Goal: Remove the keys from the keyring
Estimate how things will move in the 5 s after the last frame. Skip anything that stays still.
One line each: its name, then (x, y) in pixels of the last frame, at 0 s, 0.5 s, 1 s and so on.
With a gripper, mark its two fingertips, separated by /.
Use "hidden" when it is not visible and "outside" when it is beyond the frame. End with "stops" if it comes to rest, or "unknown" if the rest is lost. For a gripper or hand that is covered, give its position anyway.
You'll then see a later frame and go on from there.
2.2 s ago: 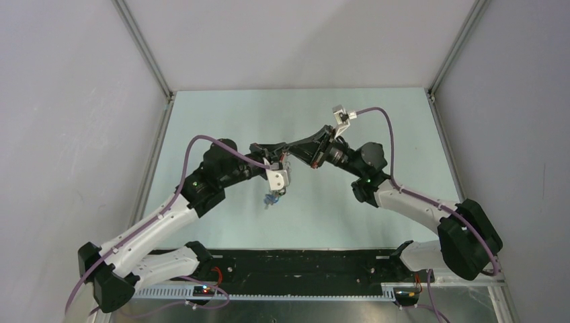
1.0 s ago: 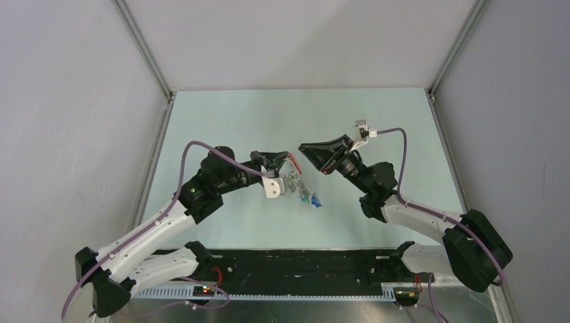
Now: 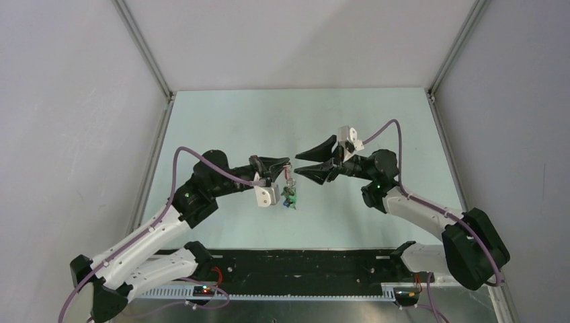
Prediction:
keyring with red handle and coloured keys: (289, 186) (296, 188) (285, 182) (285, 184) (278, 185) (276, 184) (282, 184) (279, 182) (277, 184) (272, 187) (270, 190)
robot's left gripper: (290, 161)/(290, 161) (289, 161)/(289, 161) (287, 158)/(287, 158) (277, 161)/(277, 161) (272, 164)/(272, 164) stops
robot's right gripper: (294, 168)/(296, 156) (288, 174)/(288, 161) (285, 177)/(288, 161) (287, 172)/(291, 158) (276, 175)/(279, 165) (272, 173)/(276, 163) (271, 170)/(275, 163) (272, 168)/(272, 168) (275, 177)/(275, 177) (279, 182)/(282, 171) (273, 177)/(276, 169)

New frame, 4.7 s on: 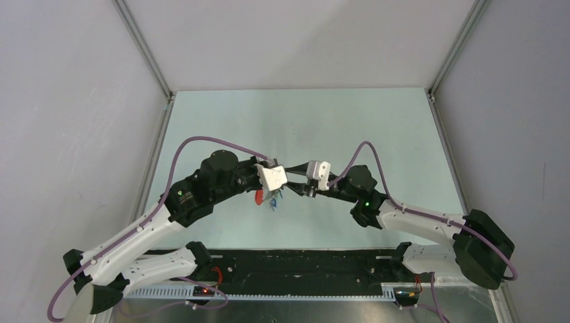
robot's right gripper: (277, 179)/(279, 170) (271, 174)/(273, 167) (271, 170)/(271, 170) (272, 182)/(274, 172) (275, 179)/(277, 171) (279, 174)/(282, 167) (277, 171)/(279, 166) (273, 174)/(274, 169) (269, 171)/(270, 168) (268, 170)/(268, 170) (268, 186)/(268, 186)

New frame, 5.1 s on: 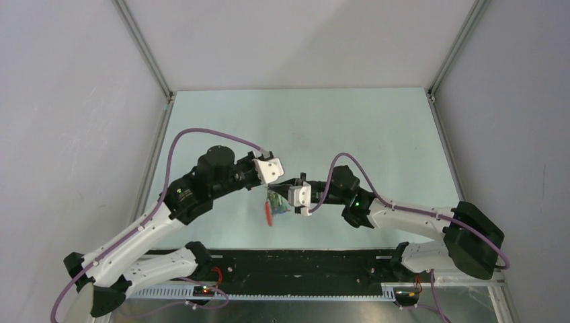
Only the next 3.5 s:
keyring with red handle and coloured keys: (276, 204) (288, 177) (337, 152) (379, 153) (372, 159) (341, 171) (248, 143) (235, 154)
robot's left gripper: (273, 162)/(273, 162) (270, 148)/(270, 148) (308, 139)/(308, 139) (355, 121)/(355, 121) (344, 137)/(361, 141) (238, 123)/(262, 120) (199, 144)/(226, 138) (202, 144)/(231, 141)
robot's right gripper: (268, 186)/(268, 186) (292, 164)/(292, 164) (355, 132)/(355, 132) (396, 130)/(396, 130) (397, 131)/(397, 131) (346, 149)/(346, 149) (253, 108)/(273, 84) (296, 123)/(320, 102)

